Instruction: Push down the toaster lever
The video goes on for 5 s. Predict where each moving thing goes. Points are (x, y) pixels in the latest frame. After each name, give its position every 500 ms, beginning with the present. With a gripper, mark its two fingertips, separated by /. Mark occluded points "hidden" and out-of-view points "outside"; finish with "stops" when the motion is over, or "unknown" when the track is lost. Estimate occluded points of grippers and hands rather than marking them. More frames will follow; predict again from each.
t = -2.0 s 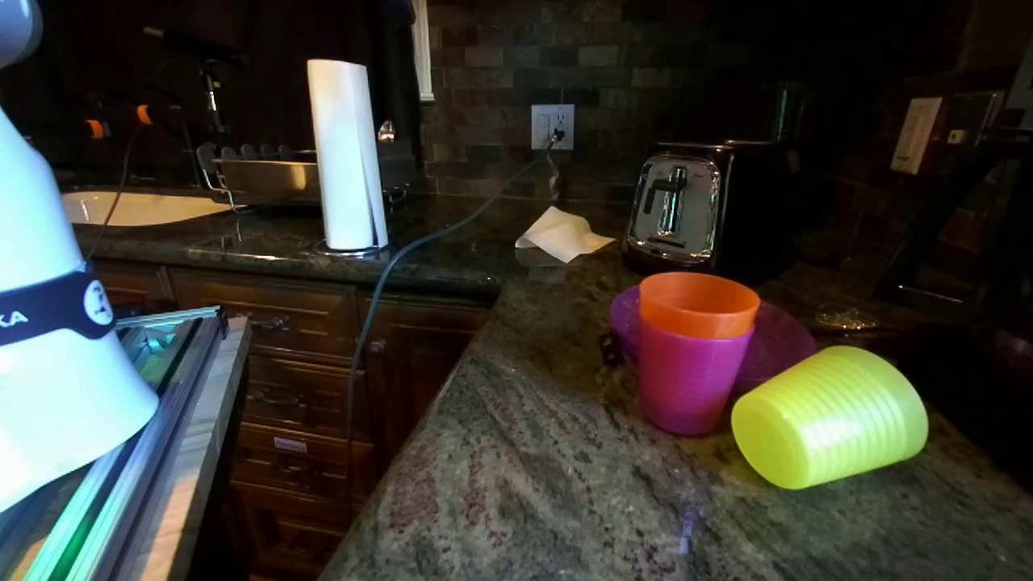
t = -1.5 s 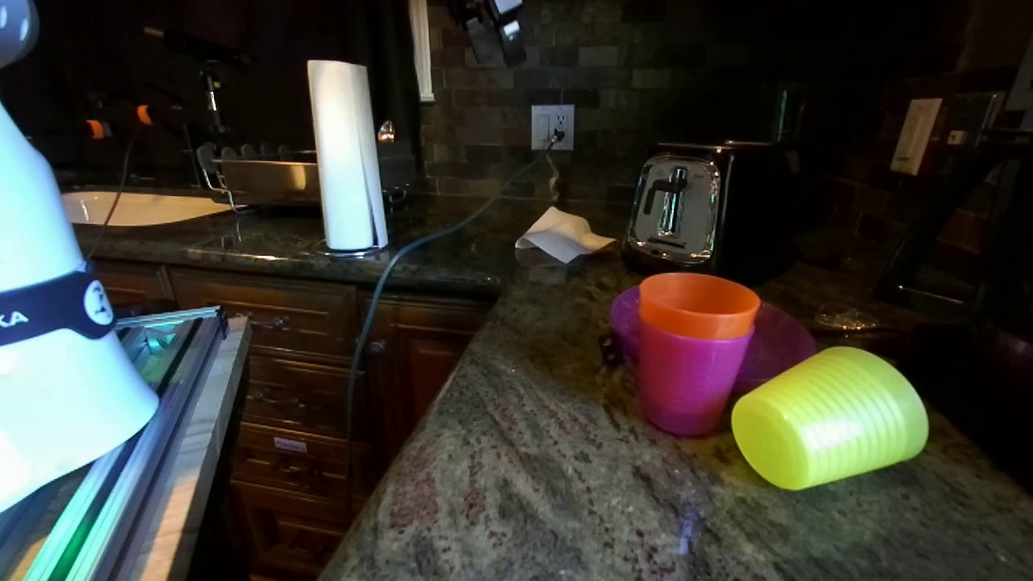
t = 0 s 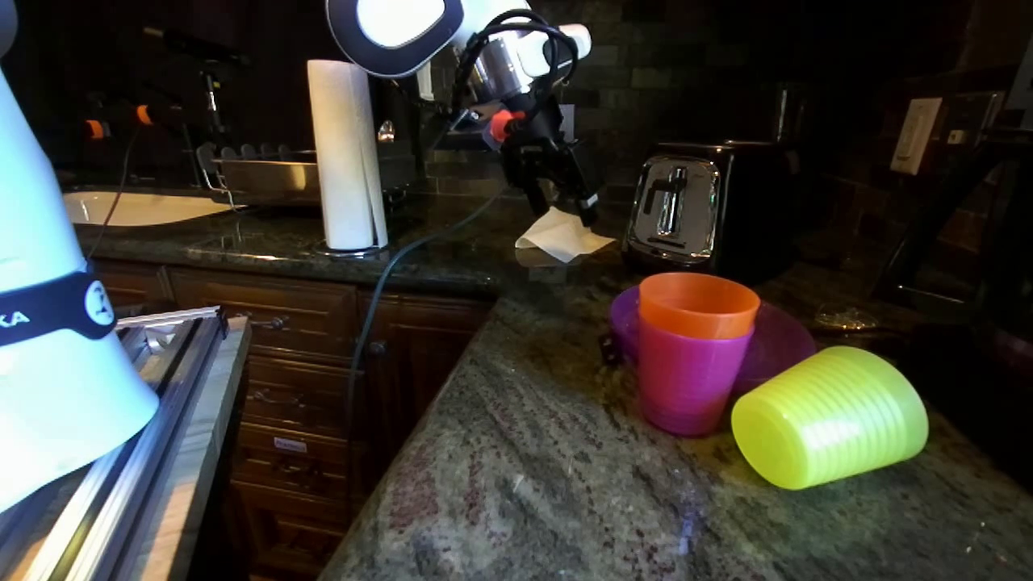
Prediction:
gripper: (590, 223)/(544, 215) (635, 247)/(589, 238) (659, 250)/(614, 240) (656, 242)/(622, 233) (654, 238)/(628, 229) (657, 246)/(634, 239) (653, 248)/(639, 243) (658, 245)/(651, 243) (663, 245)/(661, 244) (689, 252)/(689, 251) (659, 255)/(647, 251)

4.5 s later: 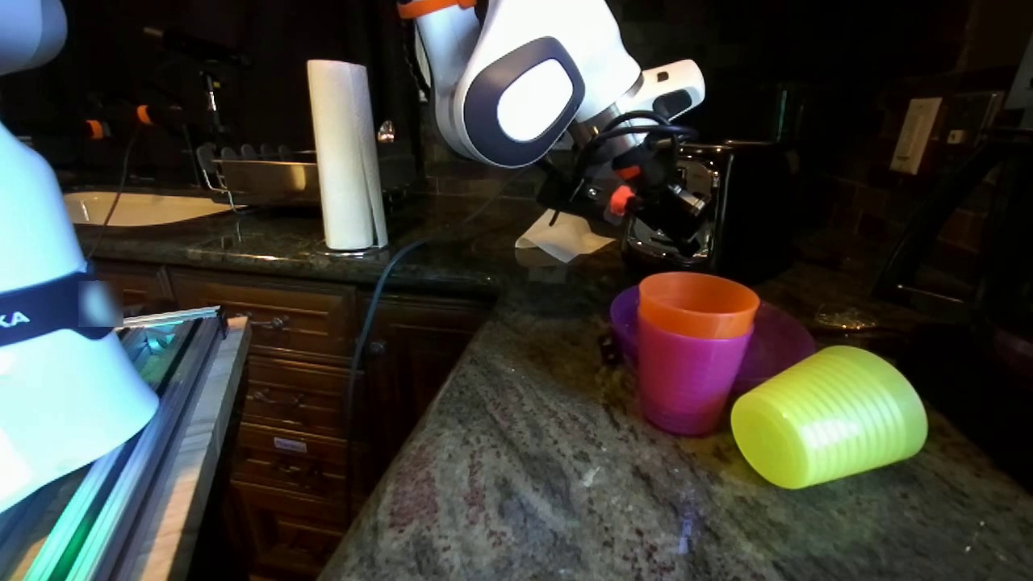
black toaster lever: hidden (665, 186) (665, 186) (665, 186) (665, 186) (665, 186) (665, 186) (665, 186) (664, 203) (664, 224) (663, 232)
gripper: (690, 252)/(690, 252) (655, 255)/(641, 250) (634, 218)/(594, 210) (630, 161)/(582, 159) (637, 141)/(595, 138) (650, 141)/(635, 139) (658, 158)/(657, 158) (668, 168)/(668, 168) (668, 186)/(667, 186) (664, 228)/(663, 228) (663, 234)/(663, 234)

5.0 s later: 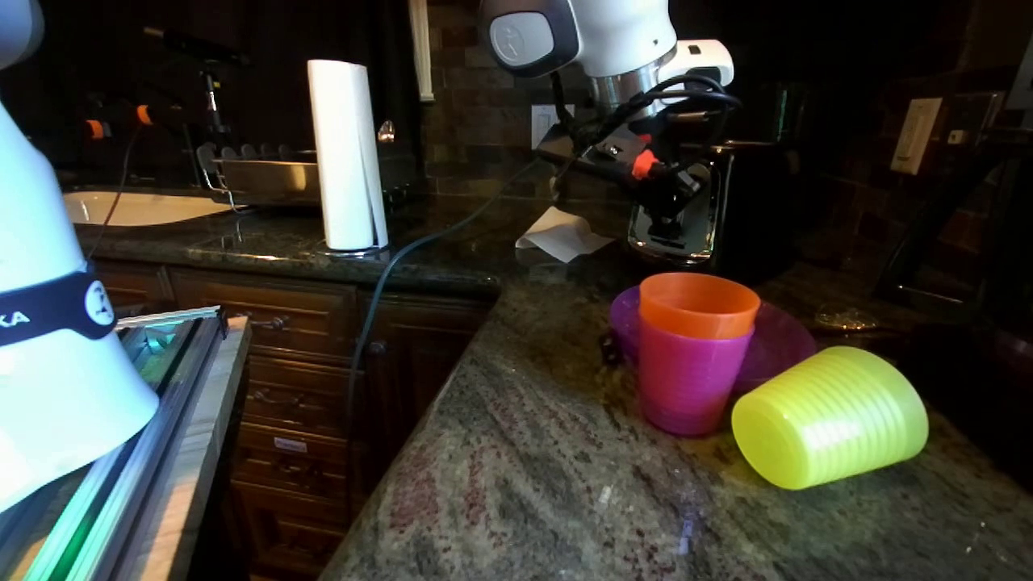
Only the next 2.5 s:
black toaster lever: (663, 232) (663, 236) (665, 239) (665, 219) (665, 199) (665, 186)
gripper: (663, 234)/(663, 234) (663, 236)/(662, 236) (656, 233)/(656, 233) (639, 225)/(638, 224) (605, 233)/(580, 224) (612, 145)/(570, 134)

